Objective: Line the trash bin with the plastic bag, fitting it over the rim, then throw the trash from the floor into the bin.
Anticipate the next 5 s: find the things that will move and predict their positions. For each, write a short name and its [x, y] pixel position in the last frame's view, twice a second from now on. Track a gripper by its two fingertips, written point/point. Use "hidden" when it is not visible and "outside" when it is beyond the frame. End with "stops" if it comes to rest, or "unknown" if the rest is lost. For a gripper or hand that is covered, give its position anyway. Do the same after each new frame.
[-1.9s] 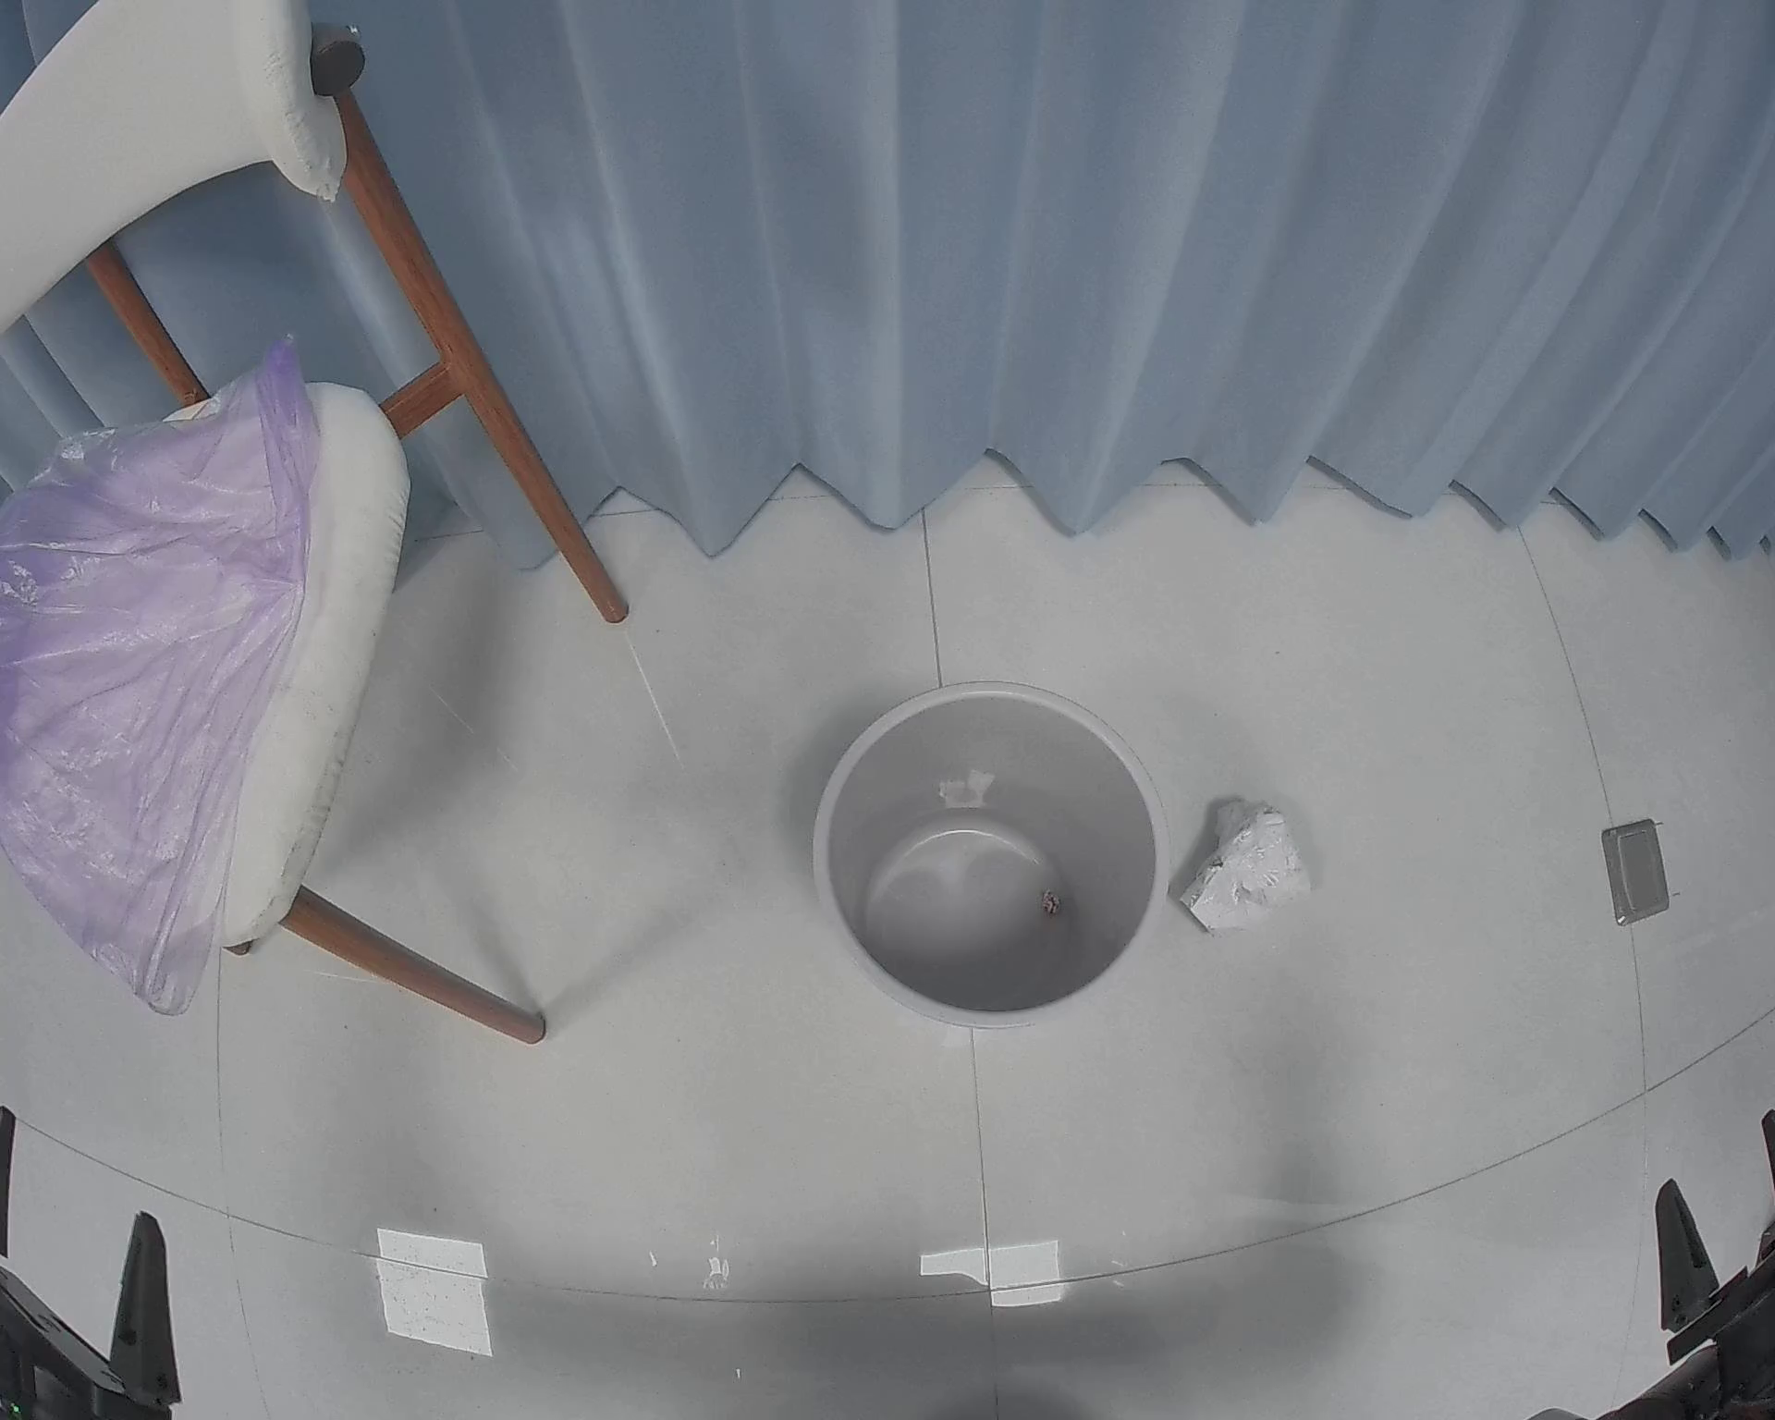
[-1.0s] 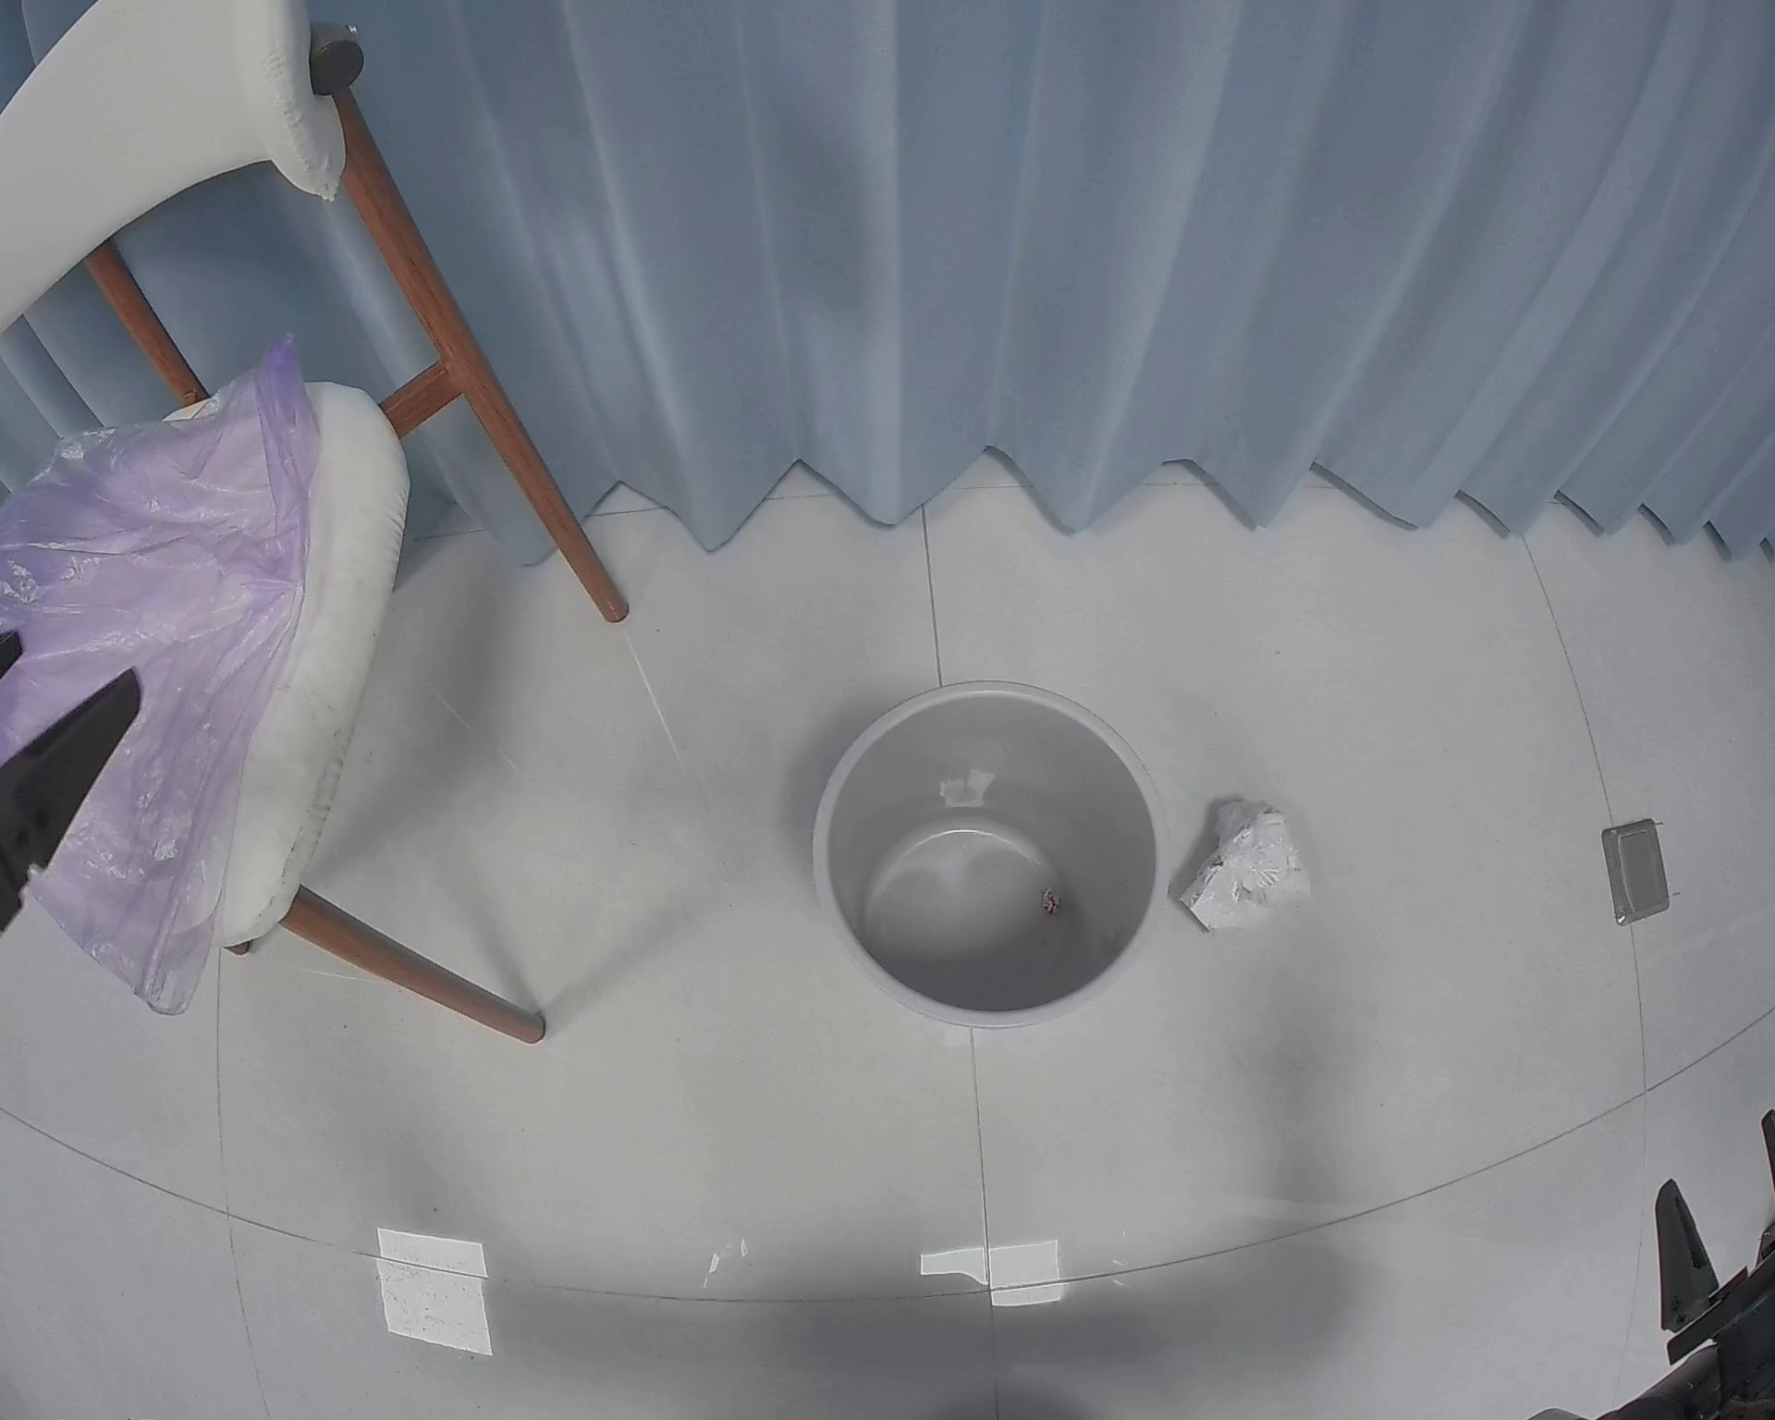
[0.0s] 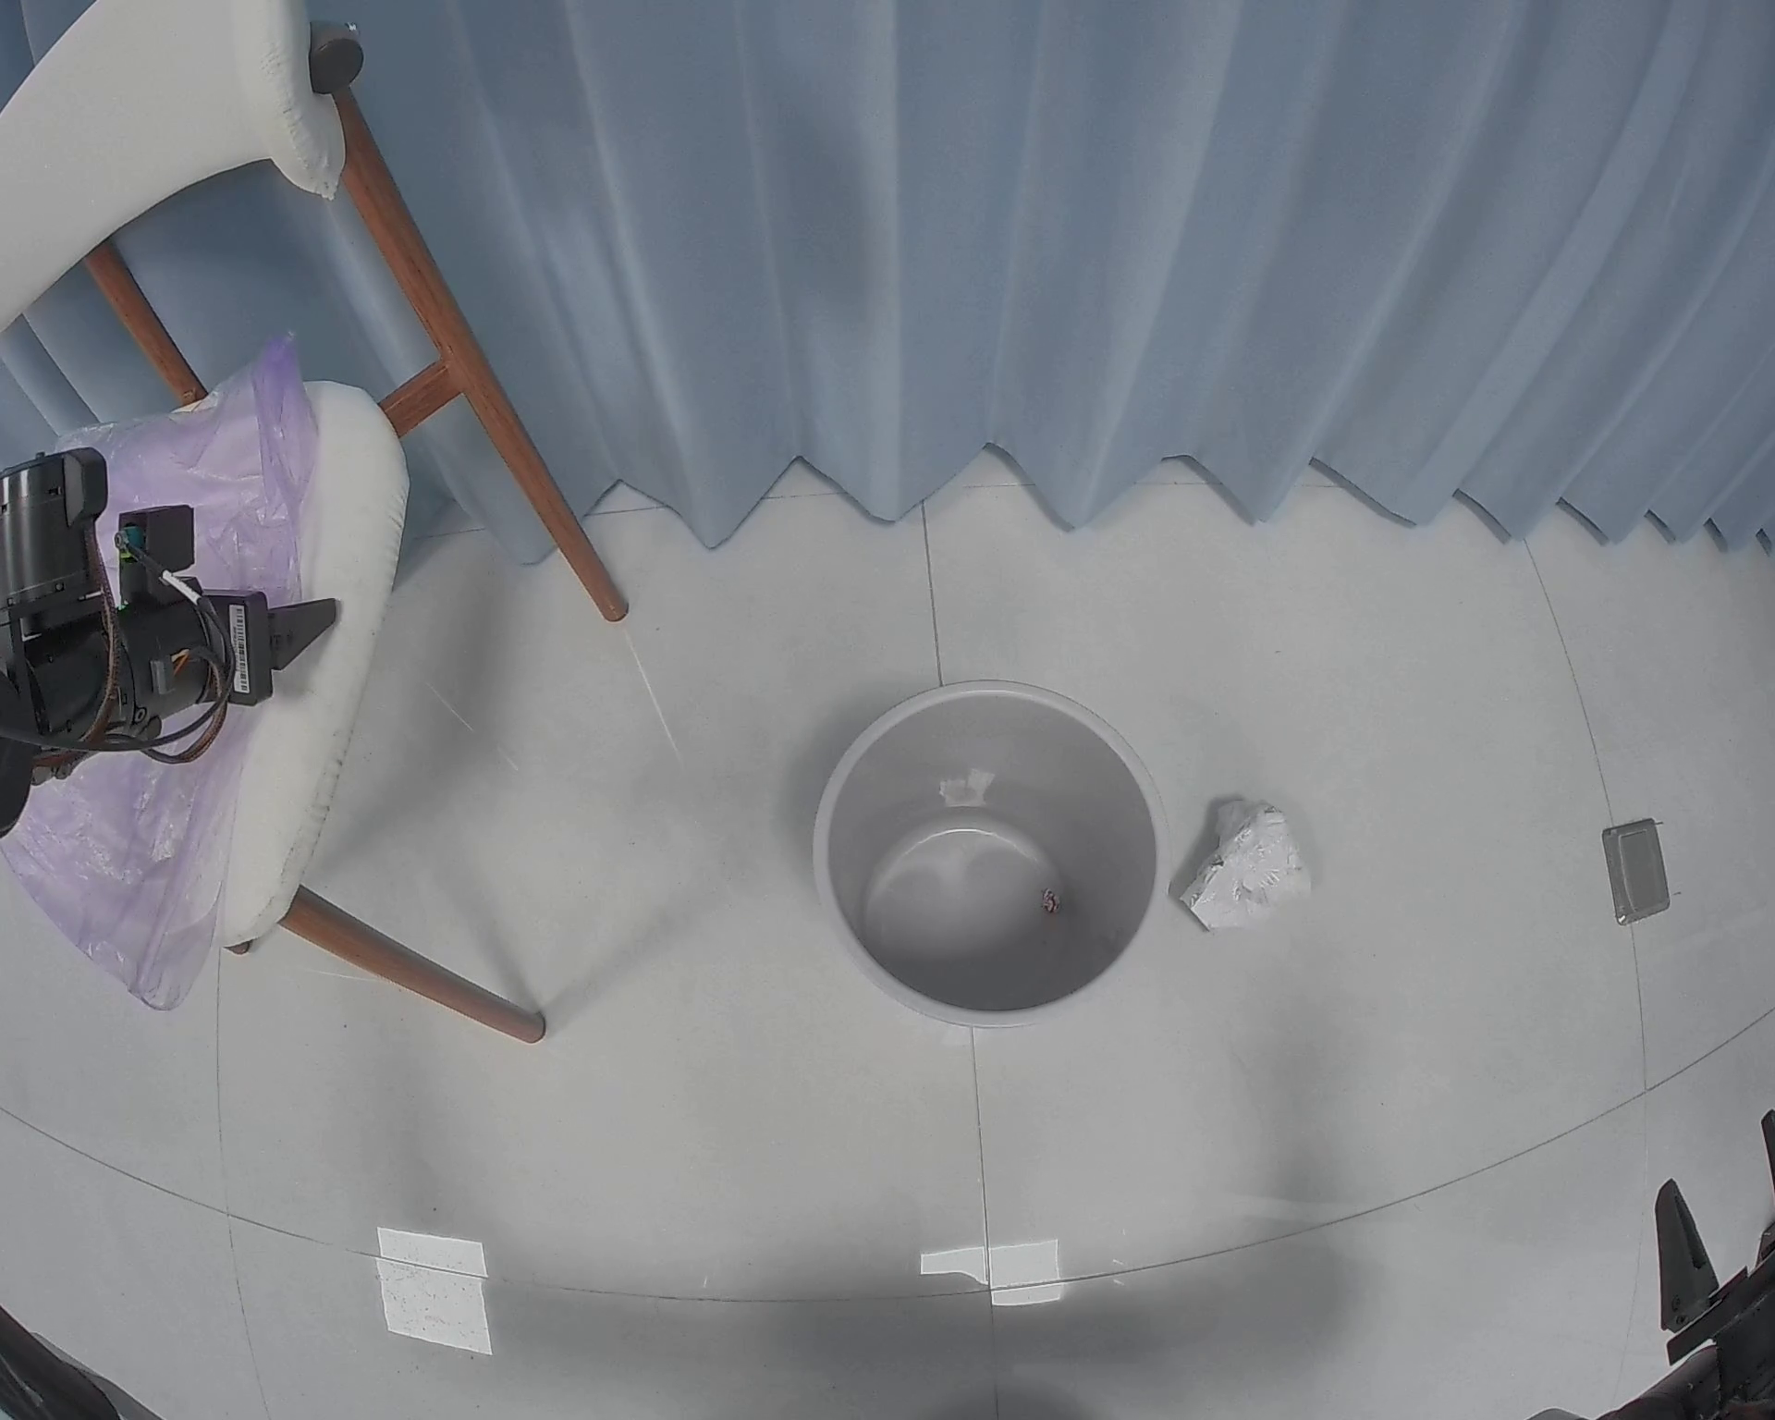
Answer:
purple plastic bag: [133, 668] [175, 679] [252, 681] [422, 680] [616, 679] [918, 717] [1193, 806] [1225, 799] [1186, 775] [1130, 759] [1073, 743]
robot's left gripper: [247, 615]/[330, 620] [284, 602]/[291, 601] [306, 530]/[310, 524] [407, 445]/[409, 433] [659, 398]/[660, 380] [1206, 275]/[1216, 256] [1337, 485]/[1348, 473] [1013, 564]/[1019, 556] [805, 660]/[809, 656] [696, 634]/[702, 633] [873, 706]/[882, 707]

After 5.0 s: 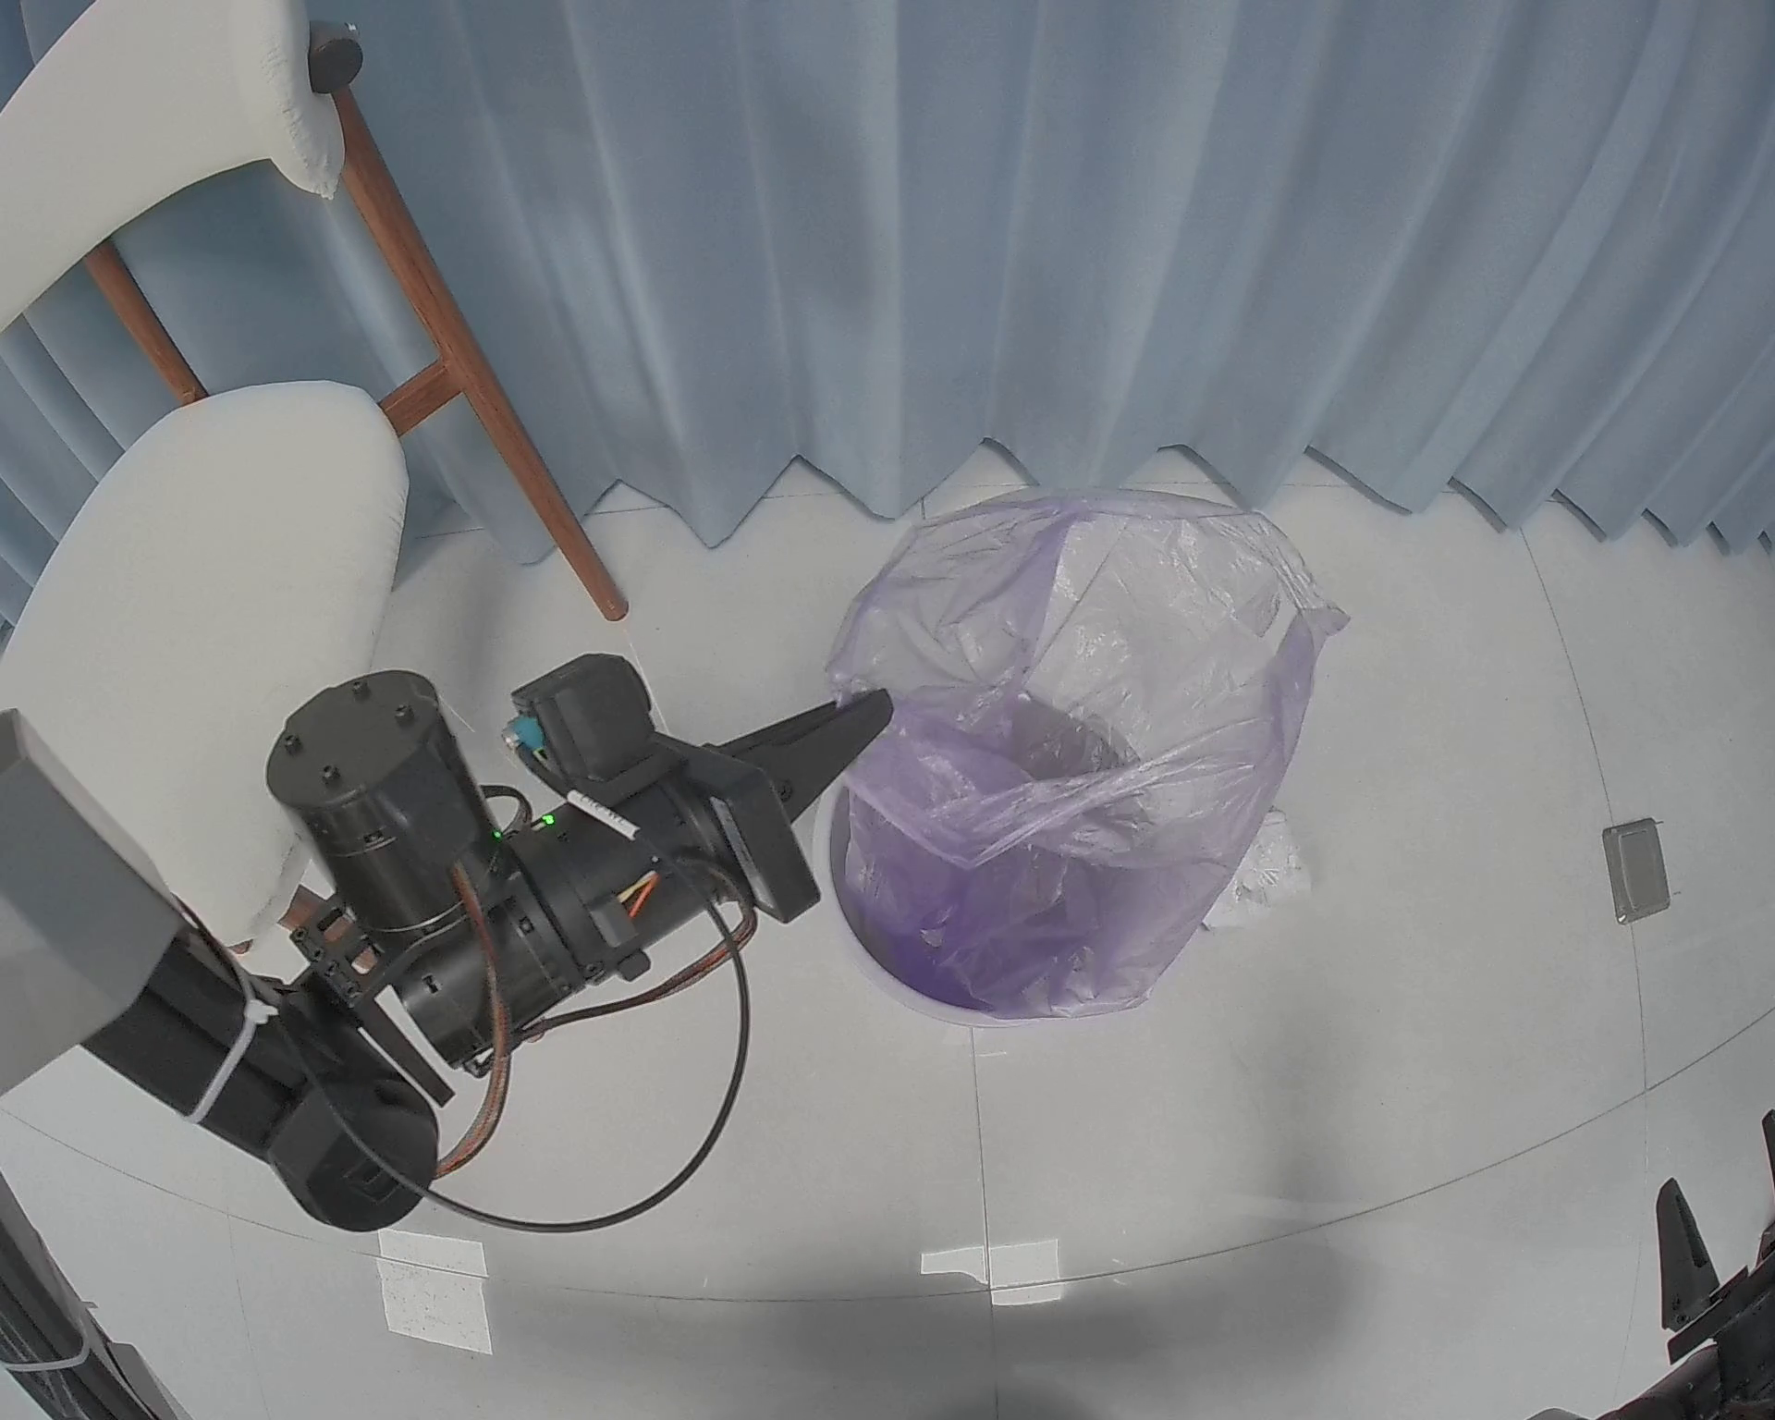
purple plastic bag: [1073, 743] [1033, 760] [993, 777] [1004, 786] [1032, 810] [1029, 810] [1040, 804] [1048, 832] [1037, 892] [1034, 903] [1029, 908]
robot's left gripper: [873, 706]/[882, 707] [823, 872]/[831, 875] [749, 981]/[757, 983] [819, 1018]/[828, 1022] [919, 1092]/[928, 1097] [939, 1115]/[948, 1121] [919, 1103]/[928, 1108] [857, 1101]/[866, 1105] [765, 1162]/[774, 1165] [756, 1142]/[763, 1144] [736, 1023]/[808, 1054]
robot's right gripper: [1671, 1187]/[1766, 1126] [1671, 1188]/[1766, 1126] [1733, 1034]/outside [1468, 871]/[1542, 891] [1140, 778]/[1273, 801] [1077, 694]/[1213, 724] [1166, 774]/[1198, 779] [1242, 941]/[1249, 941] [1243, 970]/[1249, 970] [1210, 957]/[1216, 958] [1197, 955]/[1203, 956]

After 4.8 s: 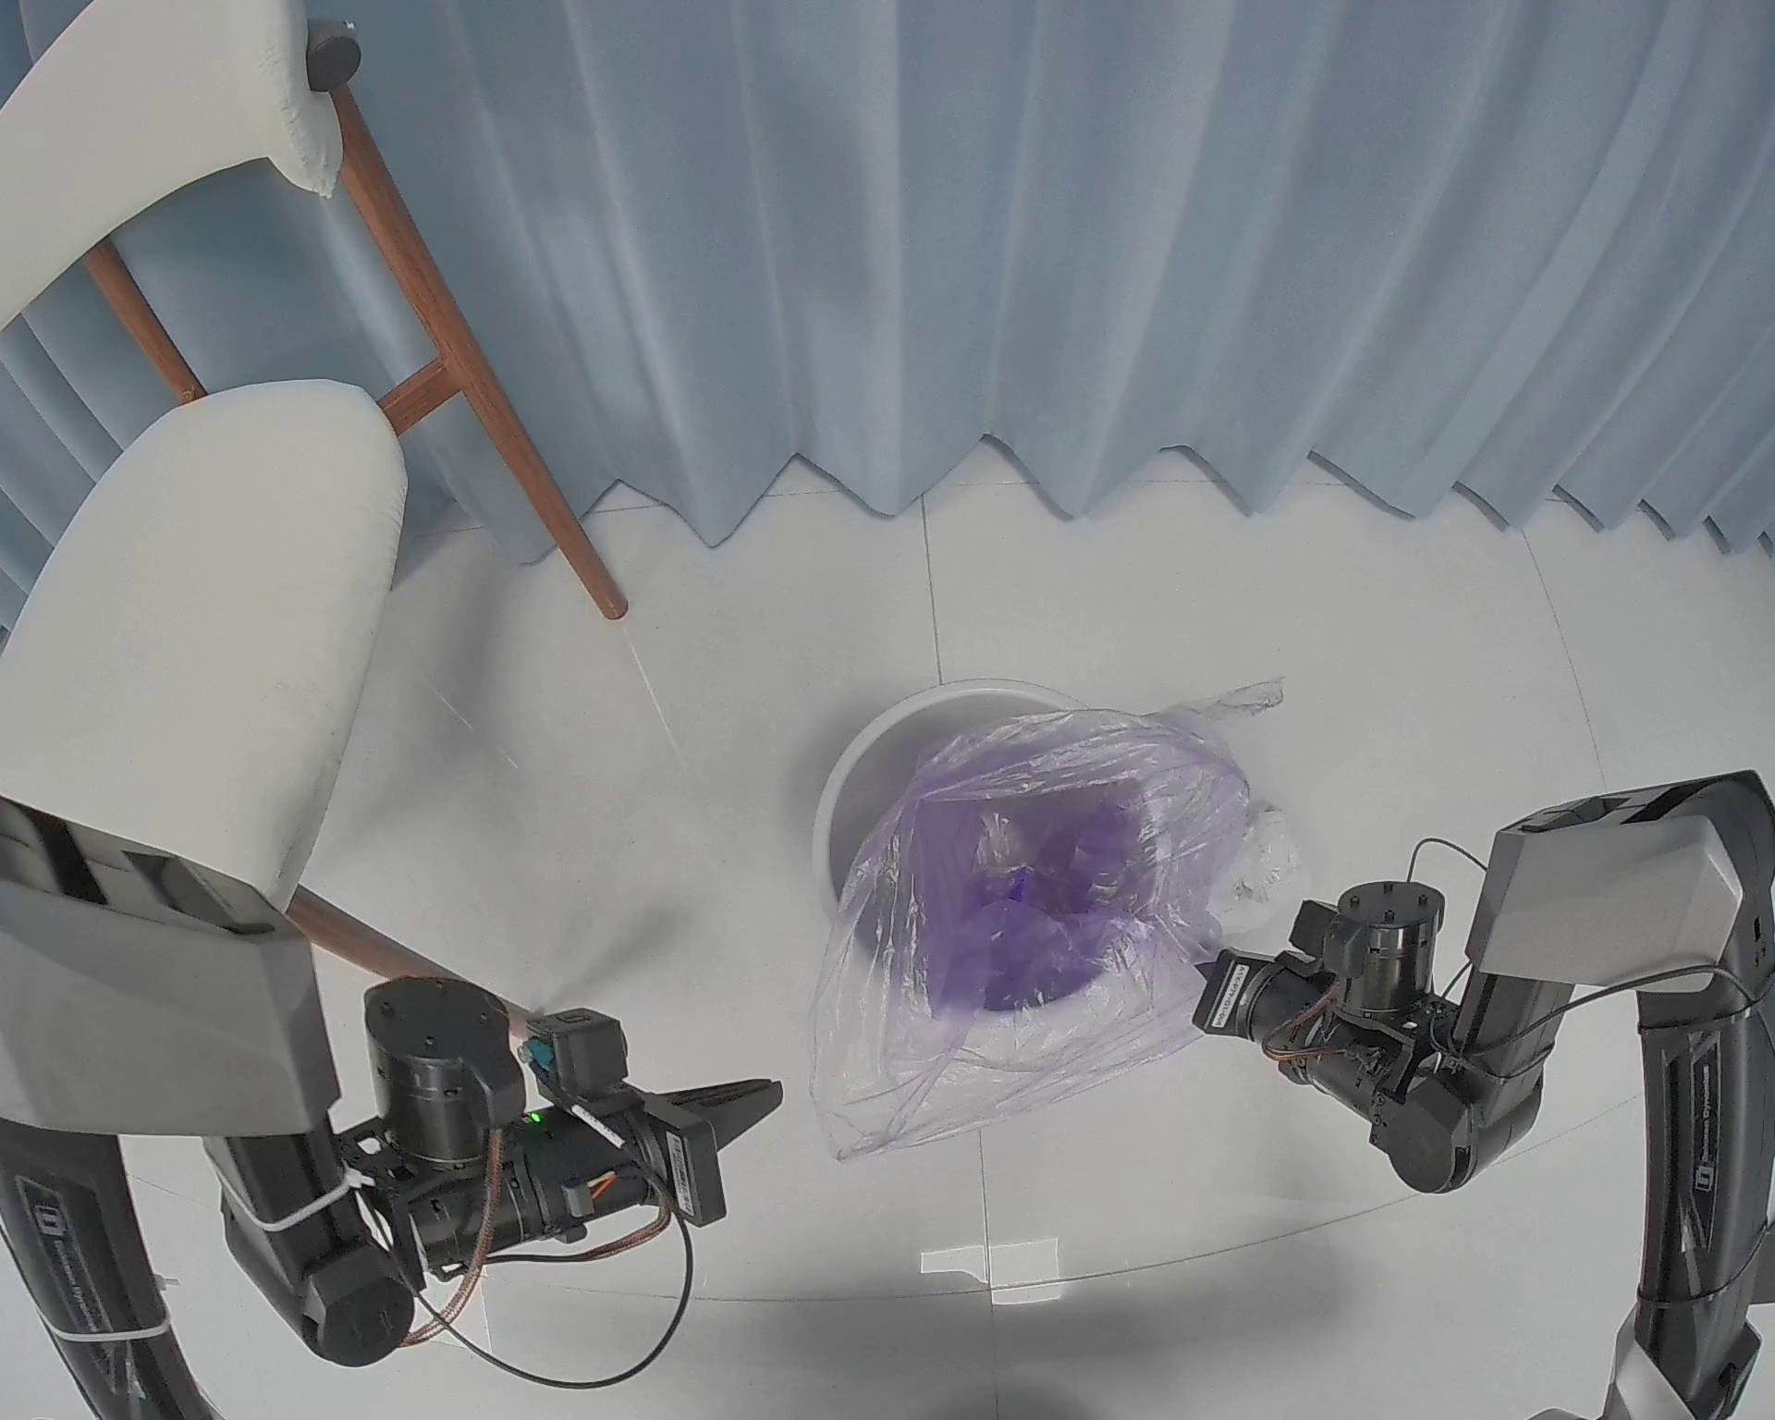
purple plastic bag: [1032, 910] [1024, 906] [1019, 894] [1018, 858] [1036, 802] [1044, 766] stops
robot's left gripper: [765, 1095]/[774, 1097] [773, 857]/[902, 909] [906, 806]/[957, 827] [866, 730]/[873, 732] [873, 719]/[879, 718] [815, 706]/[821, 705] [798, 711]/[804, 709] [786, 721]/[806, 715] [711, 722]/[827, 684] [758, 885]/[883, 818] [846, 907]/[971, 848]
robot's right gripper: [1199, 957]/[1205, 958] [1195, 947]/[1201, 948] [1188, 935]/[1194, 935] [1199, 900]/[1205, 901] [1241, 810]/[1246, 812] [1239, 768]/[1244, 770] [1225, 727]/[1230, 729] [1227, 712]/[1243, 719] [1230, 710]/[1311, 755] [1243, 770]/[1319, 827] [1160, 811]/[1239, 867]

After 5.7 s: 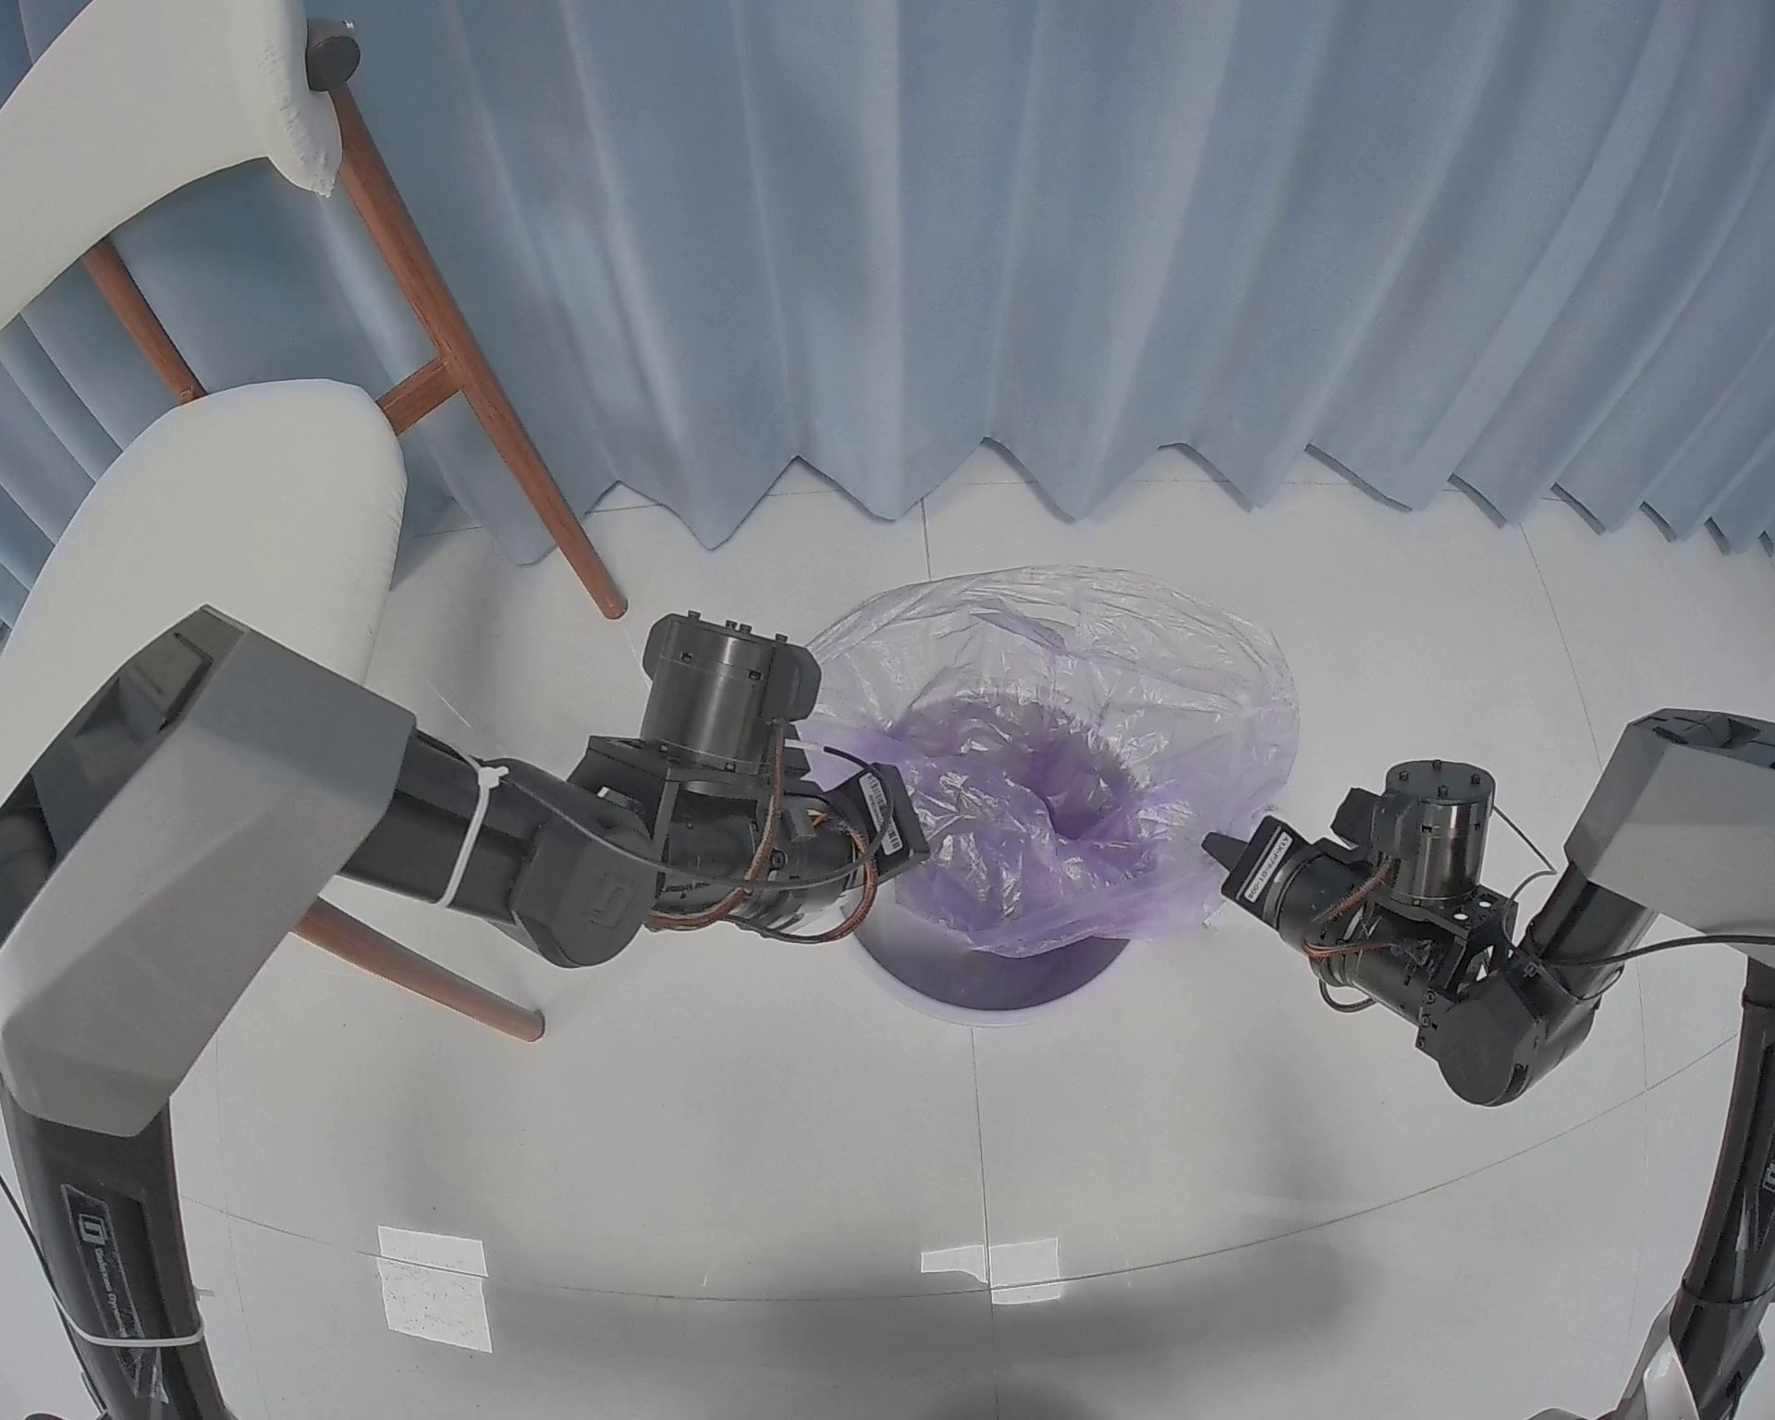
purple plastic bag: [1048, 757] [1037, 799] [1021, 849] [1015, 848] [1009, 847] [1007, 847] [1025, 866] [1035, 931] [1006, 967] [1016, 1003] [1026, 1040]
gray round trash bin: [990, 854] [990, 854] [990, 854] [990, 854] [990, 854] [989, 852] [987, 859] [988, 929] [959, 967] [969, 1005] [979, 1043]
robot's left gripper: [916, 858]/[922, 855] [803, 965]/[810, 963] [762, 1016]/[769, 1015] [741, 1009]/[767, 1005] [710, 989]/[841, 964] [759, 924]/[891, 887] [825, 934]/[915, 913] [819, 934]/[836, 932] [773, 960]/[791, 961] [779, 996]/[798, 999] [783, 1025]/[802, 1028]
robot's right gripper: [1211, 846]/[1216, 850] [1225, 947]/[1230, 949] [1171, 983]/[1176, 985] [1146, 962]/[1201, 979] [1190, 974]/[1283, 1004] [1239, 919]/[1329, 956] [1288, 857]/[1375, 903] [1274, 902]/[1369, 904] [1251, 923]/[1333, 876] [1227, 868]/[1272, 845] [1264, 830]/[1269, 828]

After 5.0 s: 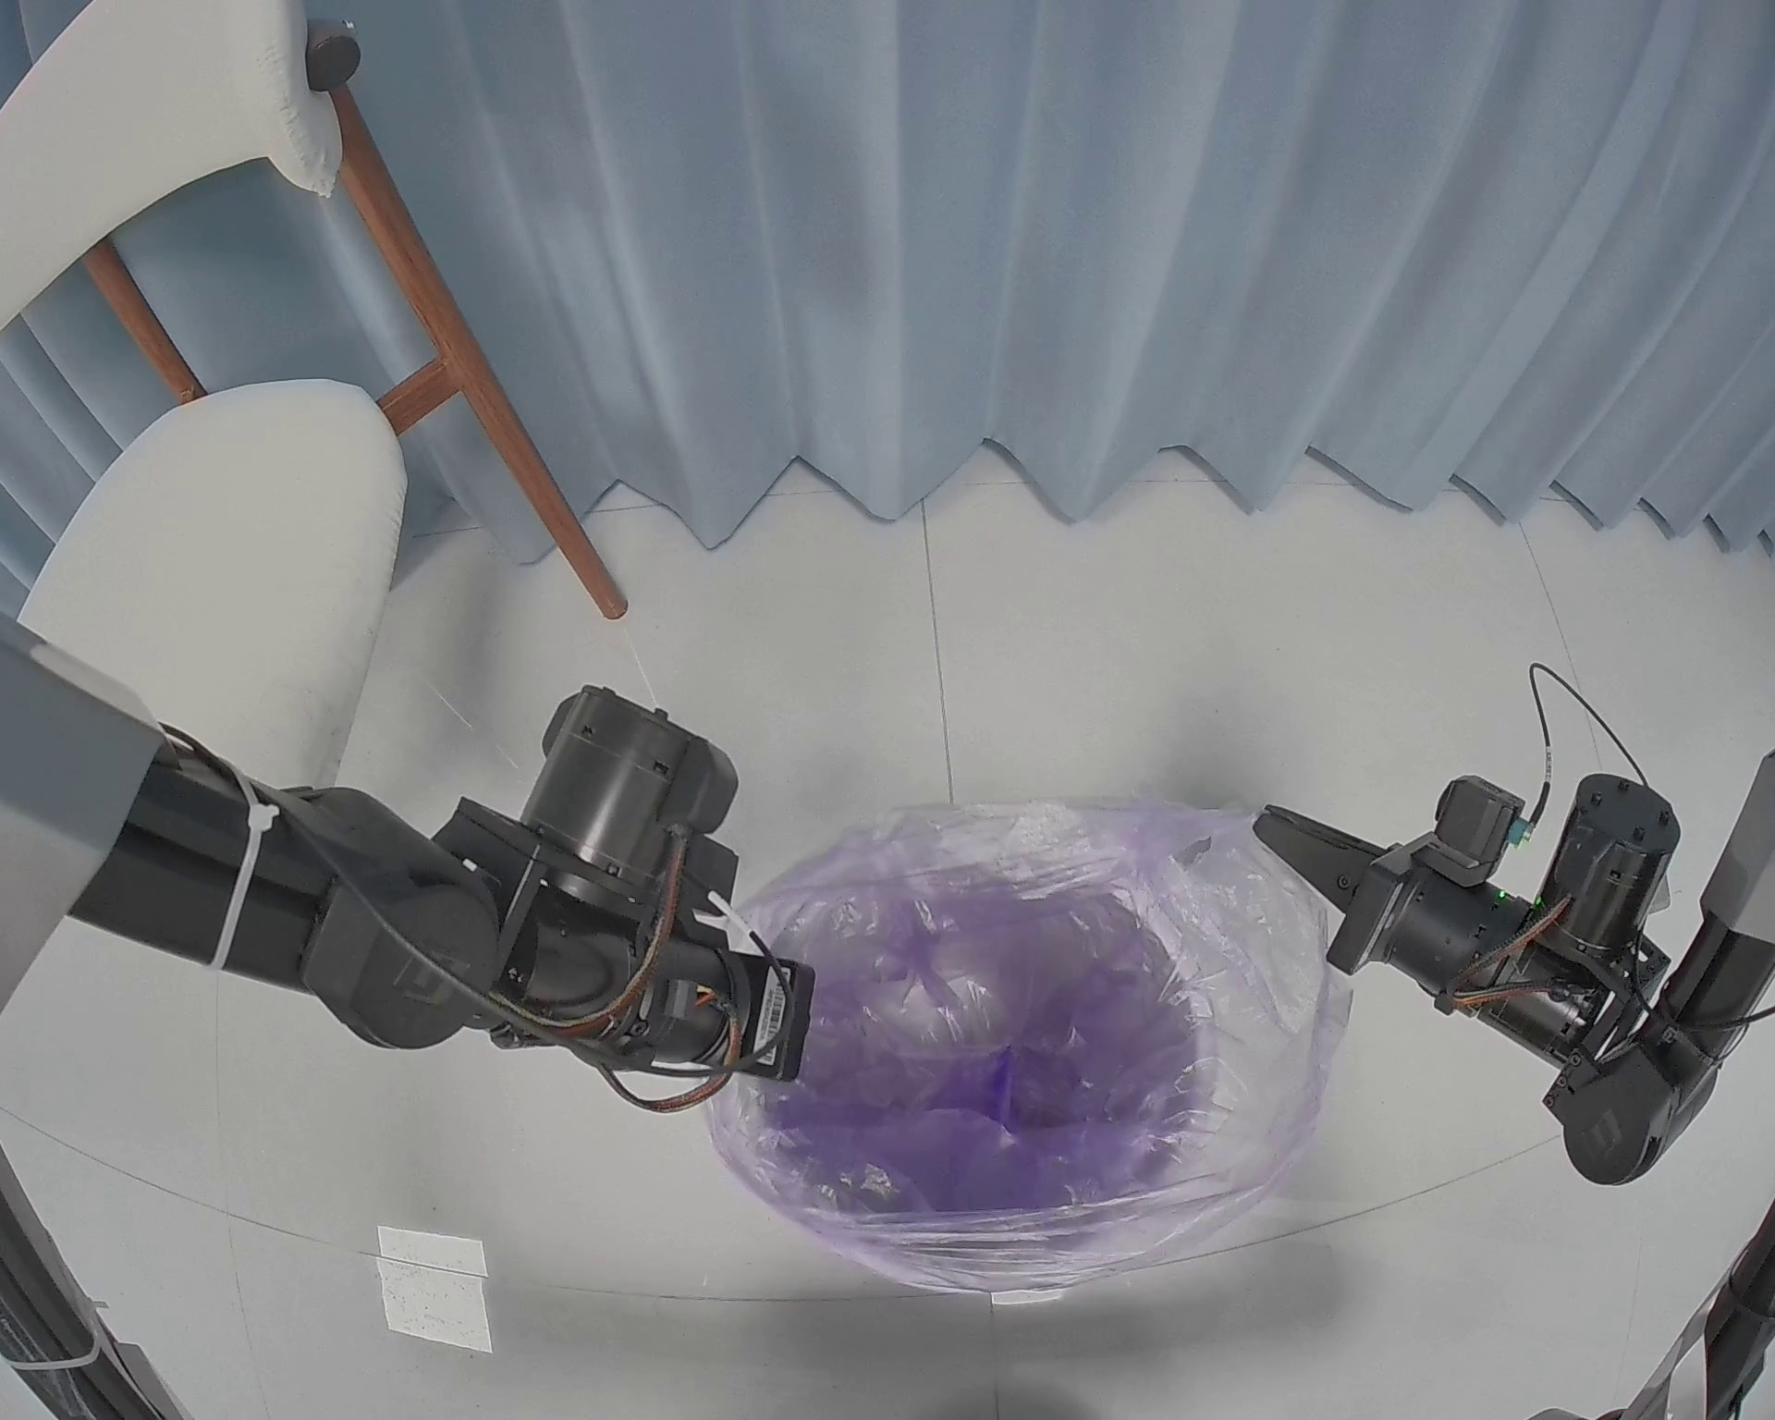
purple plastic bag: [1026, 1040] [1037, 1039] [1048, 1037] [1043, 1023] [1026, 1021] [954, 921] [926, 887] [940, 877] [954, 866] [957, 852] [961, 849]
gray round trash bin: [979, 1043] [992, 1050] [1004, 1057] [1004, 1023] [971, 1029] [901, 926] [882, 899] [896, 875] [910, 852] [914, 830] [921, 871]
robot's left gripper: [783, 1025]/[802, 1028] [809, 1034]/[828, 1040] [802, 1011]/[822, 1016] [792, 969]/[812, 973] [751, 982]/[770, 986] [676, 935]/[695, 933] [658, 931]/[677, 927] [667, 934]/[686, 930] [674, 914]/[694, 909] [678, 861]/[697, 853] [676, 923]/[696, 917]
robot's right gripper: [1264, 830]/[1269, 828] [1301, 829]/[1305, 828] [1324, 912]/[1329, 911] [1344, 971]/[1348, 970] [1390, 852]/[1447, 872] [1305, 992]/[1365, 988] [1205, 949]/[1273, 940] [1147, 930]/[1194, 926] [1208, 1006]/[1213, 1004] [1220, 1117]/[1225, 1114] [1236, 973]/[1241, 973]

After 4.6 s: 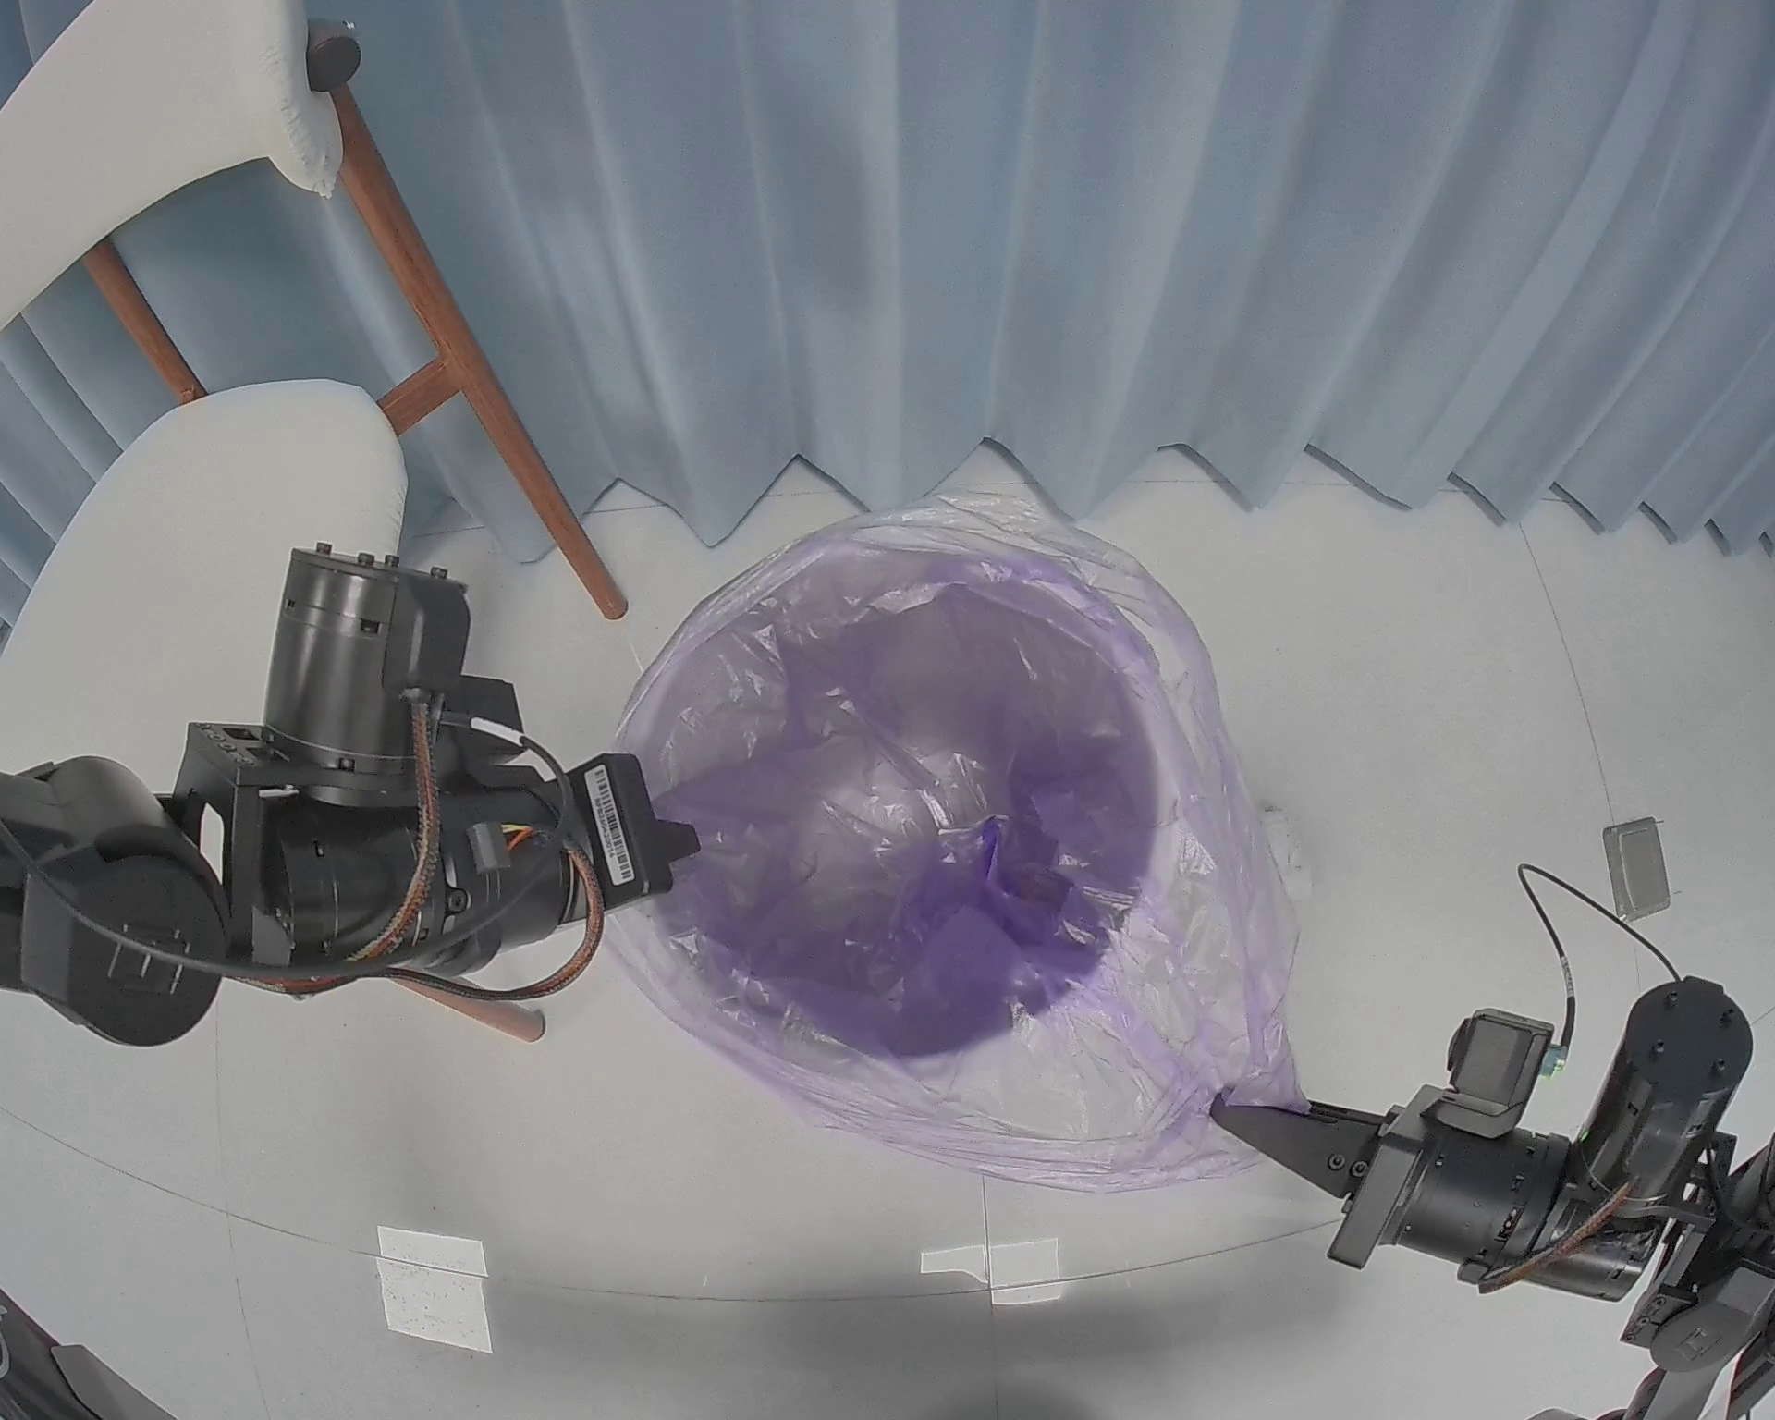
purple plastic bag: [954, 849] [962, 849] [960, 857] [963, 923] [970, 988] [983, 1052] [990, 1088] [974, 1006] [958, 925] [950, 861] [954, 821]
gray round trash bin: [913, 826] [924, 882] [918, 893] [921, 957] [934, 1022] [961, 1089] [978, 1125] [958, 1037] [938, 949] [931, 878] [943, 835]
robot's left gripper: [675, 854]/[694, 846] [681, 954]/[701, 949] [671, 962]/[691, 957] [673, 984]/[693, 982] [682, 1046]/[702, 1045] [716, 1096]/[736, 1099] [725, 1094]/[744, 1100] [704, 1067]/[724, 1071] [678, 1017]/[697, 1014] [681, 936]/[700, 929] [696, 830]/[718, 829]
robot's right gripper: [1225, 1112]/[1229, 1109] [1233, 960]/[1237, 961] [1264, 991]/[1327, 1008] [1322, 846]/[1376, 849] [1212, 704]/[1260, 706] [1227, 746]/[1231, 748] [1248, 858]/[1253, 860] [1284, 901]/[1314, 915] [1370, 926]/[1400, 969] [1357, 894]/[1395, 921] [1243, 821]/[1356, 773]

